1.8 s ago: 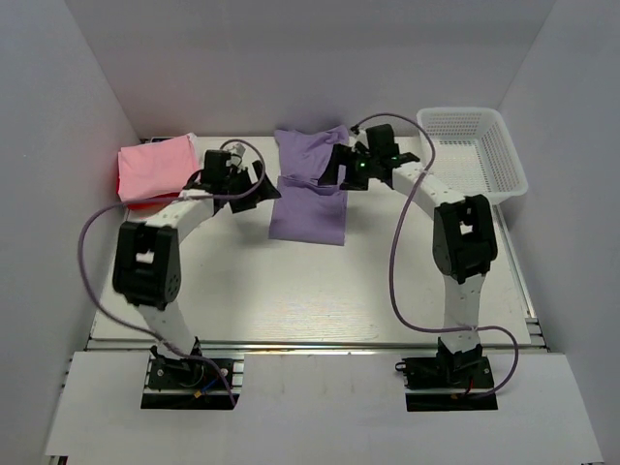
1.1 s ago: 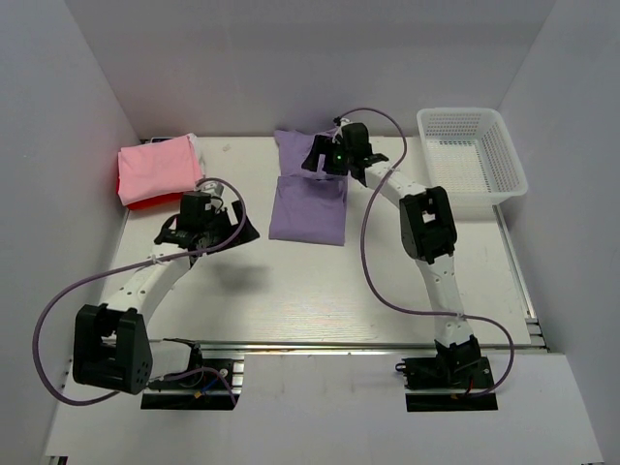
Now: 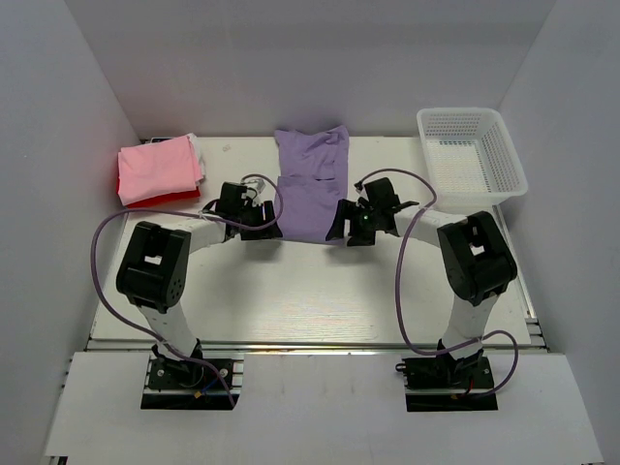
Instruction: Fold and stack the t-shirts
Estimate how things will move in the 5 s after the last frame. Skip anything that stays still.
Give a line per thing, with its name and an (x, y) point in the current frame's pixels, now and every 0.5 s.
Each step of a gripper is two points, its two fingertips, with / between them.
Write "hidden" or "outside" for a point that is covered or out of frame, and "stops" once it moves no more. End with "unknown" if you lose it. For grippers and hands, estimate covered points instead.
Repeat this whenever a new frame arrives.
purple t-shirt: (311, 187) (311, 187) (312, 216) (314, 249) (314, 251) (317, 247) (318, 239) (314, 231) stops
robot's left gripper: (266, 236)/(282, 235) (280, 234)/(280, 234) (284, 269)/(284, 269) (277, 290)/(277, 290) (279, 259)/(279, 259) (281, 229)/(281, 229) (282, 209)/(282, 209) (280, 200)/(280, 200) (259, 180)/(284, 173) (294, 186)/(315, 185) (286, 204)/(307, 200)
robot's right gripper: (326, 239)/(347, 244) (336, 244)/(336, 244) (345, 272)/(345, 272) (355, 292)/(355, 292) (356, 263)/(356, 263) (364, 232)/(364, 232) (363, 211)/(363, 211) (354, 199)/(354, 199) (341, 176)/(363, 180) (333, 192)/(355, 195) (325, 207)/(344, 212)

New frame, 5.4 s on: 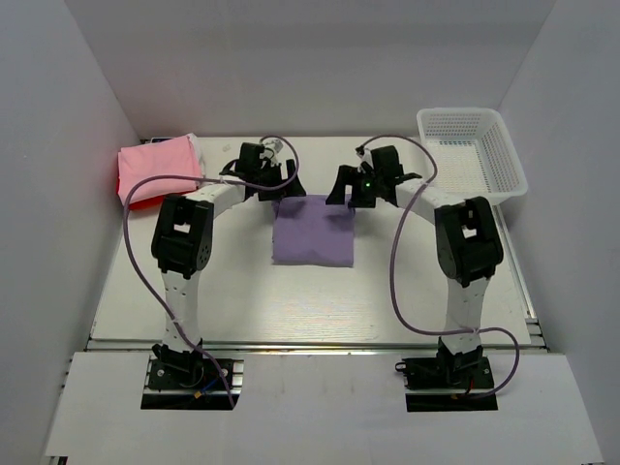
purple t-shirt: (313, 231) (313, 231) (313, 231) (311, 229) (274, 189) (224, 158) (187, 143) (173, 149) (170, 158) (169, 163) (166, 166)
robot's left gripper: (283, 197)/(304, 194) (263, 216)/(289, 213) (284, 226)/(296, 226) (288, 220)/(288, 220) (262, 170)/(263, 170) (212, 125)/(212, 126) (171, 120)/(172, 120) (145, 122)/(145, 123) (113, 131)/(145, 134) (126, 131)/(159, 131) (138, 178)/(166, 171)
robot's right gripper: (327, 201)/(348, 204) (357, 215)/(381, 217) (366, 237)/(391, 240) (377, 252)/(402, 258) (382, 252)/(409, 258) (383, 252)/(410, 259) (383, 251)/(409, 259) (379, 251)/(406, 258) (377, 247)/(403, 254) (374, 250)/(400, 256) (371, 252)/(397, 258)

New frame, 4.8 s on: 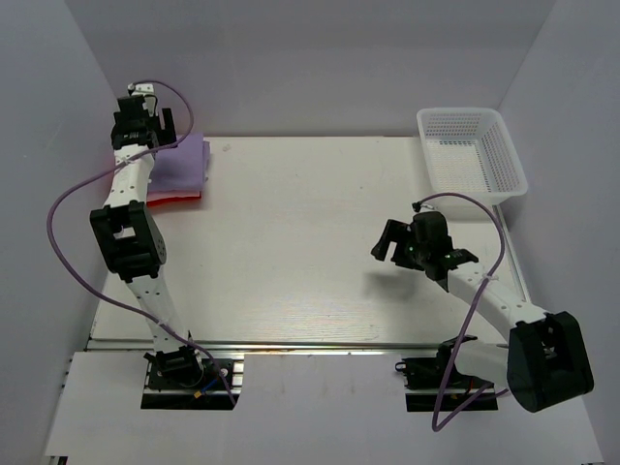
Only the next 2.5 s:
robot's left gripper: (136, 143)/(167, 140) (133, 184)/(159, 174) (125, 165)/(153, 154) (215, 148)/(242, 146) (273, 254)/(299, 262) (253, 243)/(282, 251)

